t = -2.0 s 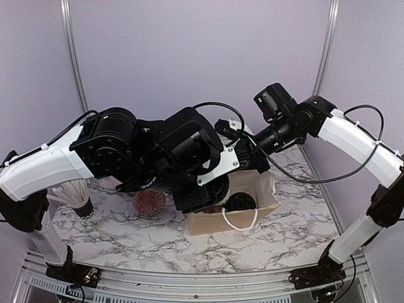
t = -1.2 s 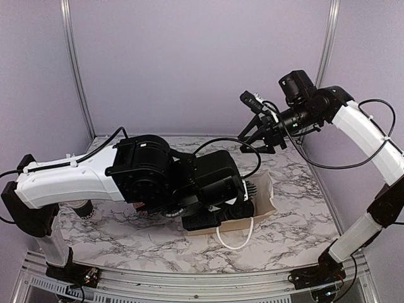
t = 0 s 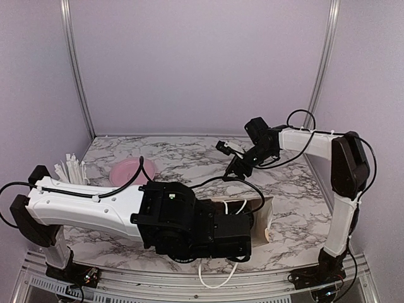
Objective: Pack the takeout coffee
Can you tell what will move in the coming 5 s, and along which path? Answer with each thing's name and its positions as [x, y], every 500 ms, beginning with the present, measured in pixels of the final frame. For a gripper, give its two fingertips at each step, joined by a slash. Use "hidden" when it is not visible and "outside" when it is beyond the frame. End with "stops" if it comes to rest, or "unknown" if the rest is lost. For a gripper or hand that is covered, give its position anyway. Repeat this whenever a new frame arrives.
brown paper bag: [226, 223] [226, 227] [224, 227] [221, 228] [219, 227] [217, 225] [214, 224] [212, 222] [219, 215] [224, 214] [225, 217]
robot's left gripper: [201, 208]/[204, 235] [206, 216]/[207, 241] [202, 211]/[202, 236] [197, 204]/[198, 228] [200, 203]/[201, 227] [202, 203]/[204, 226] [202, 204]/[203, 227] [202, 205]/[202, 228] [204, 198]/[205, 222] [209, 203]/[211, 226] [209, 209]/[212, 232]
robot's right gripper: [224, 180]/[227, 173] [224, 189]/[227, 182] [220, 199]/[223, 193] [219, 203]/[222, 197] [217, 205]/[220, 199] [218, 207]/[220, 201] [218, 207]/[219, 201] [217, 209]/[218, 203] [234, 190]/[237, 183] [241, 193]/[244, 186] [243, 196]/[246, 188]

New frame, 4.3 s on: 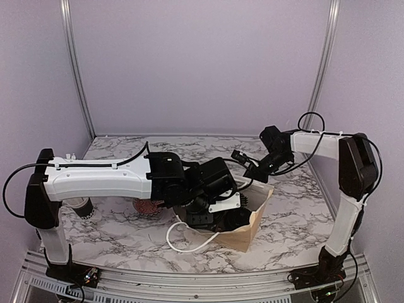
brown paper bag: [223, 213] [225, 216] [226, 219] [227, 221] [226, 221] [224, 220] stops
coffee cup with black lid: [237, 221] [239, 223] [241, 226] [242, 229] [239, 231] [237, 234] stops
robot's left gripper: [209, 199]/[210, 222] [207, 209]/[210, 232] [210, 208]/[214, 230] [211, 206]/[217, 232] [212, 198]/[220, 229] [216, 173]/[226, 206] [213, 151]/[226, 183] [206, 136]/[223, 169] [156, 118]/[185, 140] [109, 119]/[142, 130] [118, 128]/[151, 141]
robot's right gripper: [240, 189]/[242, 182] [242, 194]/[245, 187] [244, 198]/[246, 191] [245, 195]/[247, 187] [246, 196]/[247, 189] [246, 195]/[248, 187] [249, 185]/[251, 176] [255, 170]/[256, 159] [257, 182]/[250, 165] [246, 185]/[244, 171] [239, 184]/[239, 176]

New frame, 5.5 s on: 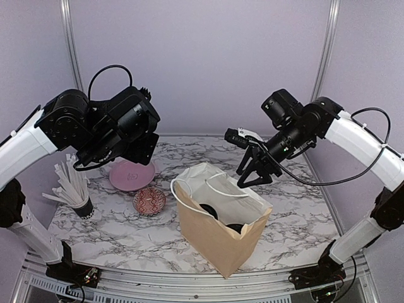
brown paper bag: [223, 218] [225, 217] [228, 206] [226, 203] [225, 206] stops
white wrapped straw: [80, 184] [80, 184] [80, 184] [80, 184] [80, 184] [80, 181] [80, 177] [80, 173] [107, 138] [155, 133] [175, 152]
robot's left gripper: [119, 130]/[151, 143] [119, 132]/[150, 144] [88, 140]/[111, 143] [79, 156]/[95, 157] [78, 162]/[89, 163] [85, 167]/[88, 168] [89, 167]/[89, 167] [77, 147]/[77, 147] [88, 106]/[88, 105] [138, 97]/[138, 97] [154, 117]/[154, 117]
robot's right gripper: [239, 186]/[238, 174] [236, 183]/[236, 183] [235, 163]/[235, 163] [232, 160]/[233, 158] [238, 154]/[240, 140] [245, 148]/[247, 133] [245, 149]/[247, 135] [242, 148]/[245, 134] [256, 135]/[261, 122] [274, 152]/[282, 143] [272, 149]/[280, 142]

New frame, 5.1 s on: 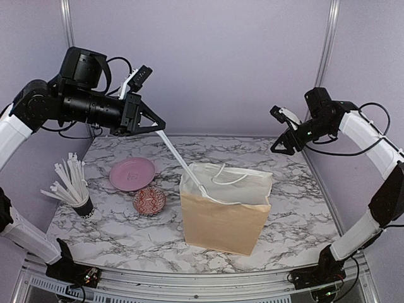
white wrapped straw: [81, 185] [81, 185] [81, 185] [81, 185] [81, 185] [81, 185] [81, 185] [81, 185] [77, 175] [77, 134] [110, 121]
white wrapped straw: [84, 187] [84, 187] [84, 187] [84, 187] [84, 187] [84, 187] [84, 187] [84, 187] [80, 175] [77, 132] [115, 118]
robot's left gripper: [164, 126]/[164, 126] [208, 153]/[208, 153] [205, 159]/[215, 157] [99, 140]/[111, 138] [72, 160]/[86, 160] [77, 161]/[87, 163] [79, 162]/[84, 163] [84, 163]/[85, 163] [74, 149]/[74, 149] [63, 106]/[63, 106] [102, 83]/[102, 83]
robot's right gripper: [272, 150]/[279, 142] [269, 154]/[277, 147] [267, 157]/[274, 150] [266, 157]/[272, 151] [266, 159]/[271, 152] [266, 161]/[271, 155] [266, 161]/[271, 155] [266, 162]/[271, 155] [265, 163]/[270, 157] [264, 160]/[270, 154] [265, 158]/[271, 152]

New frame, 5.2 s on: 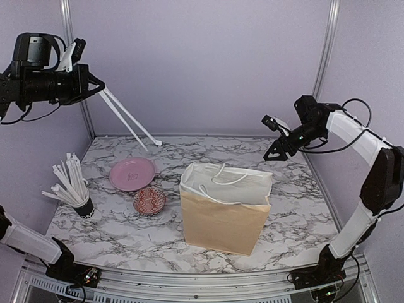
white wrapped straw: [123, 119] [134, 117] [140, 120] [143, 124] [147, 128] [147, 128] [146, 128] [141, 124] [139, 126] [146, 152] [148, 158]
white wrapped straw: [130, 116] [137, 114] [141, 116] [142, 119] [144, 123] [144, 124] [140, 123] [130, 122] [125, 128] [126, 162] [136, 208]
robot's left gripper: [103, 86]/[103, 86] [107, 79]/[107, 79] [130, 81]/[130, 81] [137, 91]/[137, 91] [127, 89]/[127, 89] [127, 89]/[127, 89] [125, 88]/[125, 88] [107, 87]/[107, 87] [109, 90]/[109, 90] [110, 133]/[110, 133] [94, 136]/[102, 129]
robot's right gripper: [265, 159]/[271, 152] [264, 160]/[269, 154] [238, 120]/[236, 106] [172, 149]/[169, 131] [154, 154]/[154, 137] [154, 139]/[156, 122] [150, 141]/[150, 141] [149, 134]/[149, 134] [151, 136]/[151, 135] [151, 163]/[151, 163] [153, 171]/[153, 170]

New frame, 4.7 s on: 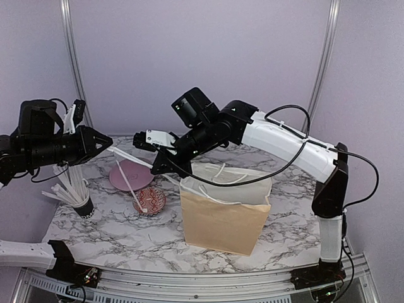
white wrapped straw: [150, 167] [147, 153] [205, 122] [218, 175] hidden hidden hidden hidden hidden hidden hidden
white wrapped straw: [128, 182] [141, 225] [144, 240] [144, 240] [144, 240] [144, 240] [145, 237] [103, 172] [66, 174] [76, 184] [78, 186]
robot's left gripper: [107, 144]/[111, 141] [93, 137]/[103, 129] [107, 154]/[122, 149] [120, 179]/[136, 178] [133, 206]/[149, 209] [144, 219]/[153, 223] [153, 219]/[153, 219] [100, 148]/[101, 148] [53, 149]/[53, 149] [54, 160]/[55, 160] [61, 165]/[70, 162]
robot's right gripper: [153, 172]/[153, 172] [156, 161]/[156, 161] [212, 138]/[212, 138] [231, 195]/[228, 185] [245, 170]/[239, 148] [245, 169]/[240, 147] [244, 167]/[240, 146] [239, 166]/[235, 147] [237, 167]/[234, 147] stops

